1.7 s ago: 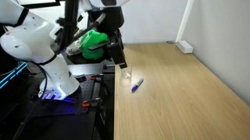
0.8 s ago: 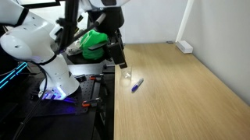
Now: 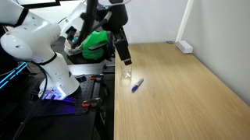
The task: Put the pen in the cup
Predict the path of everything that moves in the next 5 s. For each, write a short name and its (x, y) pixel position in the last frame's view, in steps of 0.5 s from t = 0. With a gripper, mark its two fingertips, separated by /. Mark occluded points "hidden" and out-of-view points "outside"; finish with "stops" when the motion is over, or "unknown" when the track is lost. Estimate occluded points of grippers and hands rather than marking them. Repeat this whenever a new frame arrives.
gripper: (130, 63)/(125, 48) (140, 61)/(132, 49) (139, 63)/(129, 53) (135, 67)/(124, 57) (139, 69)/(128, 61) (138, 72)/(128, 65) (137, 74)/(127, 67) (137, 75)/(127, 68) (137, 76)/(127, 69) (140, 79)/(129, 72) (144, 82)/(132, 76)

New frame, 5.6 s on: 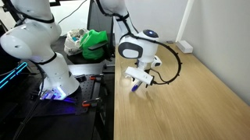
blue-capped marker pen: (137, 85) (139, 85) (140, 85) (142, 82) (145, 80) (145, 78) (145, 74) (145, 73) (145, 71) (143, 68) (141, 64)
gripper: (146, 87)/(134, 81) (144, 87)/(137, 84) (142, 86)/(139, 85) (143, 84)/(140, 82) (147, 81)/(144, 80) (147, 78)/(144, 77) (147, 74)/(144, 74) (148, 72)/(144, 72) (147, 71)/(144, 71) (144, 68)/(141, 68) (142, 64)/(139, 65)

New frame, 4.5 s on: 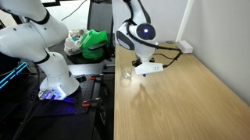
blue-capped marker pen: (143, 68) (141, 64) (140, 60) (138, 58) (137, 58) (138, 56) (139, 48) (135, 48) (131, 49) (128, 50) (126, 52)
gripper: (144, 68)/(141, 68) (143, 64)/(139, 65) (142, 62)/(139, 62) (140, 60)/(137, 60) (140, 60)/(137, 60) (140, 58)/(137, 59) (140, 48)/(137, 49) (137, 48)/(134, 49) (132, 49)/(129, 50) (129, 51)/(126, 51) (127, 52)/(125, 53)

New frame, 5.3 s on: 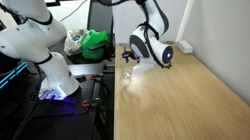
blue-capped marker pen: (125, 53) (125, 60) (125, 68) stops
gripper: (127, 53)/(124, 54) (126, 55)/(123, 56) (127, 55)/(121, 57) (130, 54)/(119, 57) (131, 50)/(120, 54) (133, 44)/(122, 48) (141, 40)/(129, 44) (151, 41)/(139, 45) (160, 43)/(146, 46) (167, 44)/(153, 46) (181, 36)/(166, 38)

